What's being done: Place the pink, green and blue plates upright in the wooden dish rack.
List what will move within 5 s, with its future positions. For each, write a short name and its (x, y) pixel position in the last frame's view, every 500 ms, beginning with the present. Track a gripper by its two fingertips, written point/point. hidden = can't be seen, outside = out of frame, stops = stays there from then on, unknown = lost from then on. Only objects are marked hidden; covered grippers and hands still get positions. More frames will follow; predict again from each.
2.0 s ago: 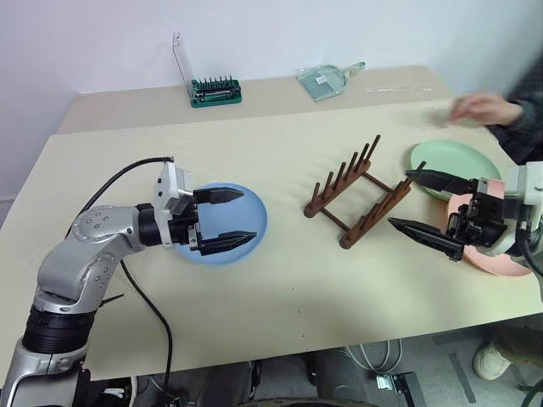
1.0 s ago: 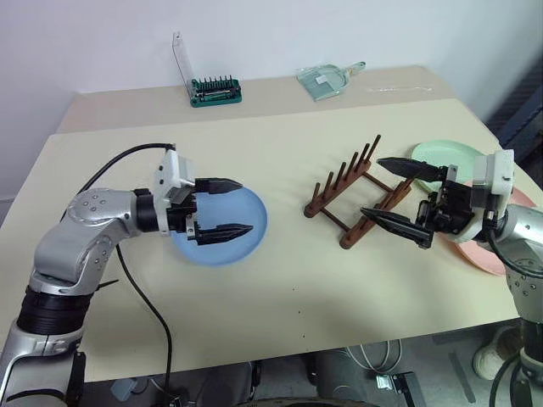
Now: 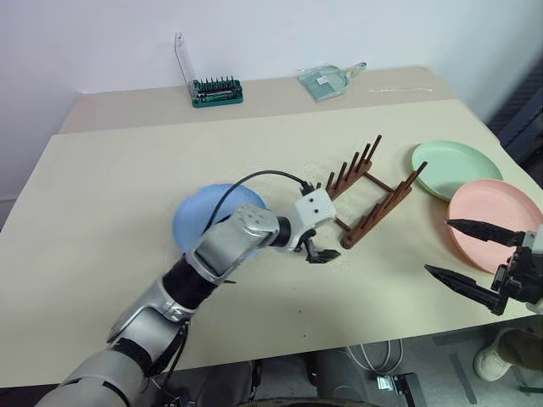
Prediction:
wooden dish rack: (359, 198) (365, 196) (370, 194) (370, 189) (361, 192) (365, 217) (362, 214) stops
pink plate: (500, 226) (500, 226) (500, 226) (500, 226) (505, 231) (509, 233) (507, 231) stops
left gripper: (326, 222)/(341, 254) (333, 225)/(346, 248) (340, 227)/(351, 243) (343, 226)/(351, 235) (320, 220)/(327, 231) (315, 241)/(319, 252) (318, 236)/(323, 251) (301, 199)/(311, 231) (321, 241)/(322, 248) (331, 266)/(333, 270) (332, 256)/(334, 260)
right gripper: (446, 221)/(424, 266) (448, 213)/(423, 258) (450, 206)/(422, 250) (452, 197)/(422, 242) (444, 192)/(415, 237) (443, 193)/(413, 238) (438, 193)/(410, 238) (422, 205)/(400, 250) (394, 249)/(392, 256) (385, 258)/(384, 262) (384, 248)/(383, 252)

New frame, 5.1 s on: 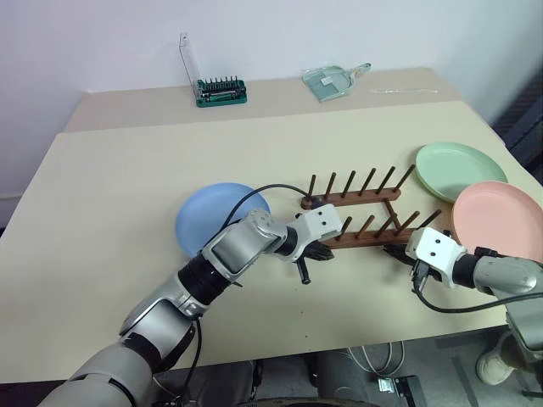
wooden dish rack: (362, 213) (359, 187) (353, 176) (350, 172) stops
pink plate: (505, 230) (505, 230) (500, 227) (497, 225) (497, 225) (498, 226) (499, 226) (499, 226) (499, 225) (503, 207) (485, 151)
green plate: (462, 174) (462, 174) (457, 171) (454, 170) (454, 170) (455, 170) (456, 170) (456, 170) (456, 171) (453, 173) (450, 174)
left gripper: (332, 252)/(334, 257) (322, 216)/(325, 220) (316, 204)/(319, 208) (320, 187)/(323, 192) (313, 166)/(318, 181) (297, 145)/(303, 177) (285, 131)/(290, 176) (289, 145)/(289, 190) (290, 152)/(289, 198) stops
right gripper: (384, 245)/(384, 249) (376, 215)/(374, 219) (371, 203)/(369, 207) (380, 197)/(376, 203) (405, 183)/(391, 194) (437, 164)/(409, 181) (472, 155)/(432, 176) (487, 207)/(449, 227) (476, 237)/(454, 251) (477, 225)/(467, 232) (477, 163)/(471, 167)

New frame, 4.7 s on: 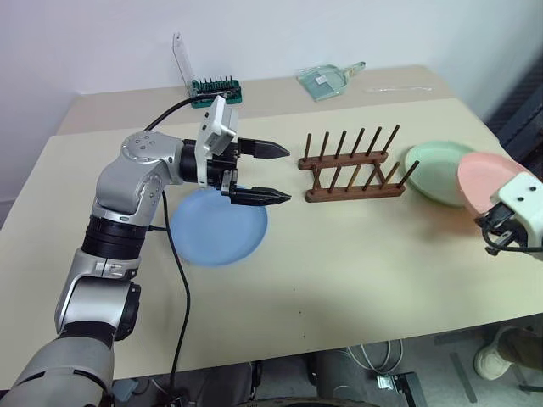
pink plate: (506, 196) (472, 121) (438, 70) (419, 101) (409, 126) (405, 136) (402, 135) (401, 134) (403, 135) stops
green plate: (451, 174) (450, 173) (448, 173) (445, 172) (445, 172) (445, 172) (443, 170) (443, 170) (445, 170) (470, 172) (474, 49)
right gripper: (481, 215)/(474, 220) (474, 129)/(468, 132) (463, 70)/(457, 70) (444, 103)/(438, 104) (436, 117)/(427, 118) (468, 83)/(449, 85) (500, 114)/(478, 114) (477, 166)/(454, 175) (437, 192)/(413, 208) (443, 186)/(435, 190) (486, 53)/(479, 54)

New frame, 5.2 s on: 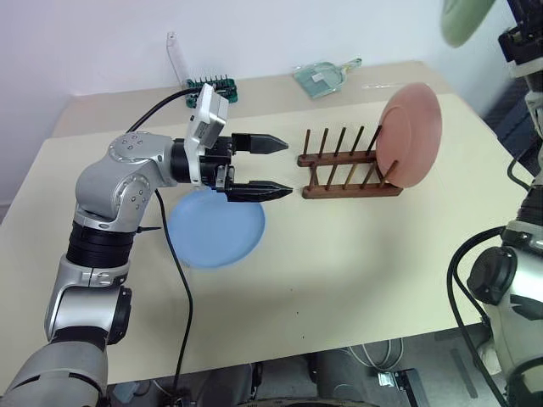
green plate: (476, 0) (430, 34) (402, 78) (379, 112) (371, 126) (365, 137) (365, 137) (363, 137) (369, 138) stops
blue plate: (216, 226) (218, 225) (217, 225) (216, 226) (215, 226) (214, 226) (214, 226) (212, 226) (230, 229) (237, 114) (238, 27)
left gripper: (289, 146)/(294, 190) (291, 147)/(294, 192) (292, 148)/(295, 194) (293, 149)/(296, 196) (292, 149)/(296, 195) (277, 153)/(286, 191) (198, 179)/(192, 187) (186, 220)/(167, 221) (196, 226)/(187, 228) (199, 133)/(194, 137) (204, 69)/(206, 76)
right gripper: (503, 0)/(497, 0) (465, 28)/(459, 28) (433, 62)/(427, 62) (407, 91)/(401, 92) (407, 85)/(400, 89) (396, 100)/(388, 123) (359, 145)/(359, 183) (343, 153)/(344, 194) (348, 151)/(345, 191) (322, 132)/(310, 181) (286, 94)/(279, 146)

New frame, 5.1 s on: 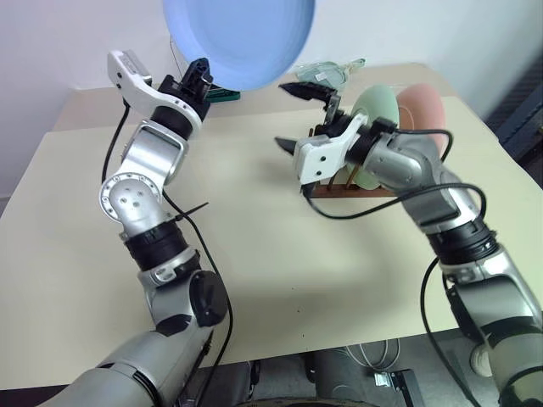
wooden dish rack: (354, 169) (350, 168) (349, 167) stops
pink plate: (412, 137) (407, 136) (405, 135) stops
green plate: (372, 138) (368, 137) (366, 137) (363, 135) stops
blue plate: (238, 12) (281, 26) (300, 28) (321, 31) (341, 35) (340, 67) (335, 95) (330, 117) (323, 130) (320, 136) (323, 137)
left gripper: (205, 58)/(209, 66) (232, 67)/(229, 73) (234, 77)/(233, 88) (232, 97)/(240, 121) (230, 117)/(248, 154) (226, 120)/(245, 160) (222, 113)/(242, 152) (221, 105)/(243, 142) (221, 105)/(243, 142) (223, 134)/(241, 174) (223, 197)/(231, 241)
right gripper: (278, 86)/(274, 138) (279, 84)/(281, 113) (297, 75)/(300, 85) (330, 41)/(329, 47) (363, 7)/(358, 8) (358, 26)/(352, 28) (351, 62)/(345, 63) (345, 80)/(339, 80) (347, 56)/(339, 54) (380, 65)/(359, 94) (381, 172)/(381, 227)

